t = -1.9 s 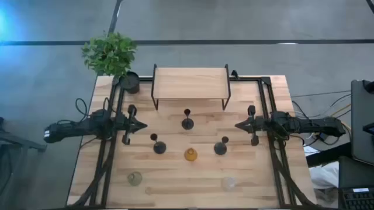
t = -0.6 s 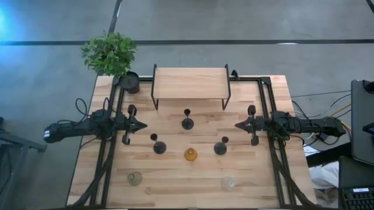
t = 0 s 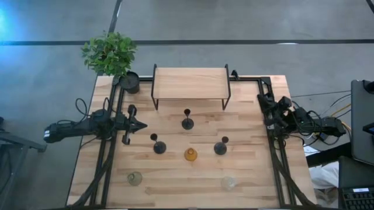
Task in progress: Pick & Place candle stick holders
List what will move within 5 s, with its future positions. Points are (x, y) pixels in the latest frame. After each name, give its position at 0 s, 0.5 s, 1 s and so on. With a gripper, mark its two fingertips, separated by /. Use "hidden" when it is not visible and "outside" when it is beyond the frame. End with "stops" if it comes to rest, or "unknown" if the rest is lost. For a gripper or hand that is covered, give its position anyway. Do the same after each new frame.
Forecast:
robot's right gripper: (257, 95)/(257, 95) (246, 95)/(246, 95) (227, 84)/(227, 84) (213, 97)/(213, 97) (236, 116)/(236, 116) (236, 132)/(236, 132) (237, 148)/(237, 148) (231, 149)/(232, 149) (226, 150)/(230, 145) (225, 147)/(229, 142) (221, 144)/(225, 140)

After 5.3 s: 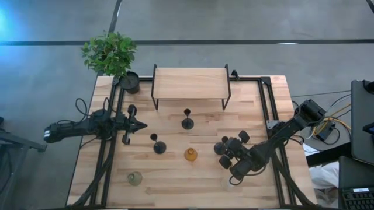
medium black candlestick holder: (221, 146) (221, 145) (223, 129) (224, 100) (217, 78) (213, 65) (210, 59) (208, 60) (208, 63) (209, 65) (209, 66)
robot's right gripper: (221, 144)/(223, 141) (221, 142)/(221, 141) (224, 128)/(224, 128) (228, 89)/(229, 89) (216, 72)/(216, 71) (212, 59)/(212, 59) (210, 52)/(210, 52) (208, 57)/(208, 57) (208, 60)/(208, 60) stops

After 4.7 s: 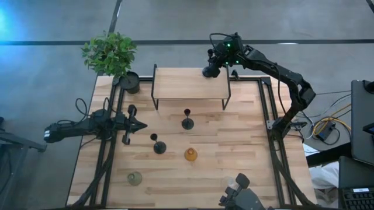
robot's left gripper: (147, 126)/(147, 126) (147, 126)/(147, 126) (147, 126)/(147, 126) (147, 126)/(147, 126) (147, 126)/(147, 126) (147, 126)/(147, 126) (147, 126)/(147, 126) (147, 126)/(147, 126) (147, 121)/(147, 122) (146, 114)/(146, 114) (145, 126)/(145, 126)
robot's right gripper: (208, 61)/(208, 61) (208, 63)/(208, 63) (208, 64)/(211, 61) (210, 67)/(215, 61) (227, 69)/(232, 62) (239, 83)/(243, 77) (233, 107)/(233, 101) (229, 116)/(229, 115) (230, 120)/(230, 120) stops

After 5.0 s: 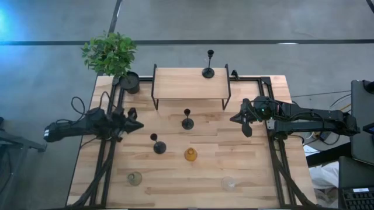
tall black candlestick holder: (158, 144) (158, 144) (158, 144) (158, 144) (158, 144) (159, 144) (161, 140) (168, 131) (178, 111) (185, 89) (192, 73)
robot's left gripper: (145, 126)/(145, 126) (146, 138)/(146, 139) (151, 136)/(151, 139) (155, 136)/(153, 141) (157, 139)/(155, 143) (158, 140)/(157, 142) (161, 136)/(160, 136) (167, 125)/(167, 125) (177, 105)/(177, 105) (183, 82)/(183, 82) (191, 67)/(191, 68)

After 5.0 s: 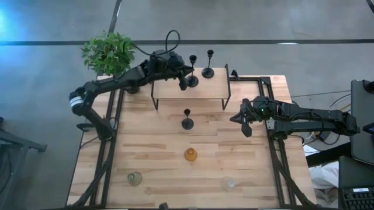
tall black candlestick holder: (192, 73) (193, 69) (191, 65) stops
robot's left gripper: (191, 67)/(191, 68) (192, 62)/(192, 63) (189, 57)/(189, 57) (188, 56)/(188, 56) (188, 57)/(188, 57) (188, 59)/(188, 60) (187, 58)/(189, 61) (186, 57)/(189, 61) (180, 58)/(183, 63) (172, 70)/(174, 76) (168, 106)/(168, 113)

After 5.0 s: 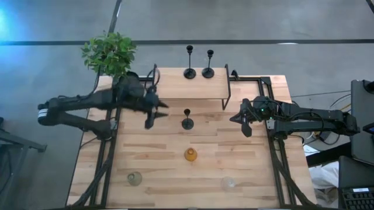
short black candlestick holder: (188, 120) (188, 120) (188, 120) (188, 120) (188, 120) (188, 120) (188, 120) (188, 121) (187, 119) (185, 116) (184, 112)
robot's left gripper: (168, 106)/(168, 113) (167, 122)/(167, 129) (172, 123)/(172, 129) (181, 116)/(182, 122) (185, 113)/(187, 119) (187, 113)/(189, 119) (189, 116)/(189, 117) (189, 116)/(189, 117) (189, 116)/(189, 116) (189, 114)/(189, 114) (185, 111)/(186, 111)

